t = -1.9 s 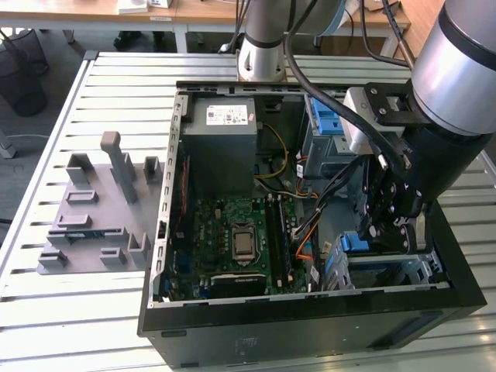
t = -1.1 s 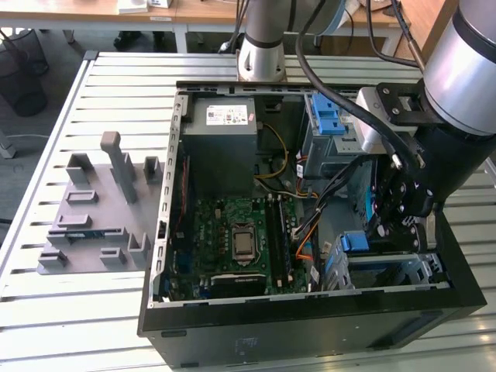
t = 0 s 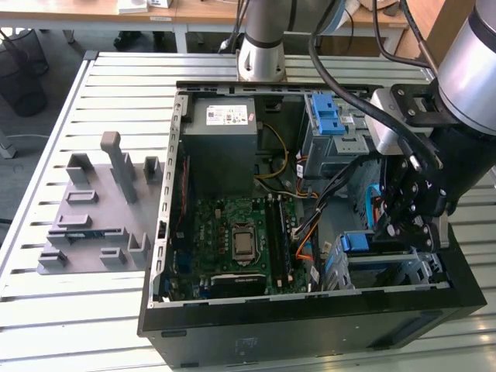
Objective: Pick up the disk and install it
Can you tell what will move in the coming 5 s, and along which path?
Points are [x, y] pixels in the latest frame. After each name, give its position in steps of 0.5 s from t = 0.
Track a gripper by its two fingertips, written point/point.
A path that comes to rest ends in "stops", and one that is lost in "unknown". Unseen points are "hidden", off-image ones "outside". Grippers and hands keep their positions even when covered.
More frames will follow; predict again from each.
black robot gripper: [373, 231]/[377, 238] [377, 229]/[381, 236] [382, 226]/[386, 234] [385, 223]/[389, 231] [386, 217]/[390, 226] [386, 213]/[389, 221] [385, 212]/[389, 220] [385, 210]/[389, 219] [384, 203]/[388, 217] stops

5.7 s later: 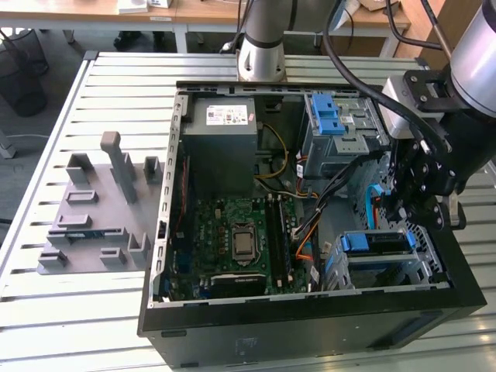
black power connector with red wires: [381, 202] [381, 203] [382, 205] [382, 208] [383, 211] [383, 215] [383, 217] stops
black robot gripper: [381, 202]/[387, 218] [382, 204]/[387, 218] [383, 209]/[387, 220] [384, 215]/[388, 225] [383, 220]/[387, 229] [383, 223]/[387, 231] [383, 225]/[387, 232] stops

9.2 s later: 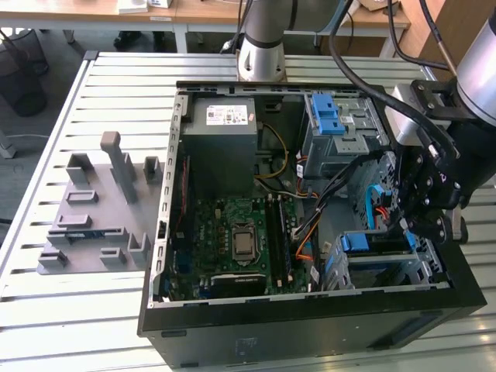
black robot gripper: [385, 222]/[389, 232] [386, 221]/[390, 231] [385, 221]/[389, 231] [387, 219]/[391, 229] [390, 215]/[394, 225] [389, 214]/[393, 222] [389, 212]/[393, 220] [388, 208]/[392, 217] [387, 204]/[391, 213] [386, 201]/[390, 210] [385, 198]/[389, 207]

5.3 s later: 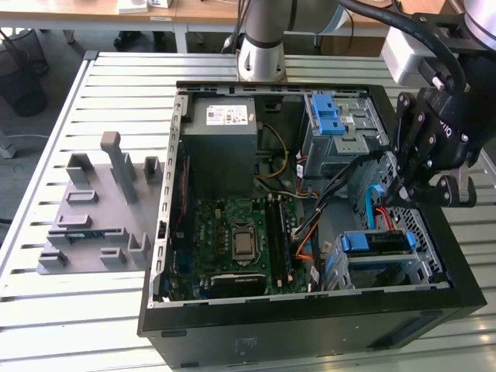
black robot gripper: [384, 197]/[388, 205] [382, 196]/[387, 205] [380, 195]/[386, 205] [379, 194]/[385, 205] [379, 191]/[385, 205] [379, 189]/[385, 204] [378, 186]/[385, 203] [378, 184]/[385, 203] [376, 186]/[383, 204] [375, 188]/[382, 205] [374, 190]/[381, 206]

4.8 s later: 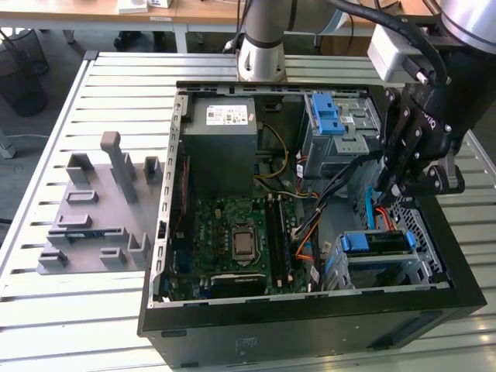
black robot gripper: [374, 189]/[381, 205] [373, 192]/[380, 206] [373, 196]/[378, 207] [372, 202]/[377, 211] [371, 204]/[376, 213] [370, 205]/[375, 214] [370, 208]/[375, 219] [370, 212]/[376, 223] [370, 215]/[376, 228] [370, 217]/[376, 230] [370, 219]/[376, 232]

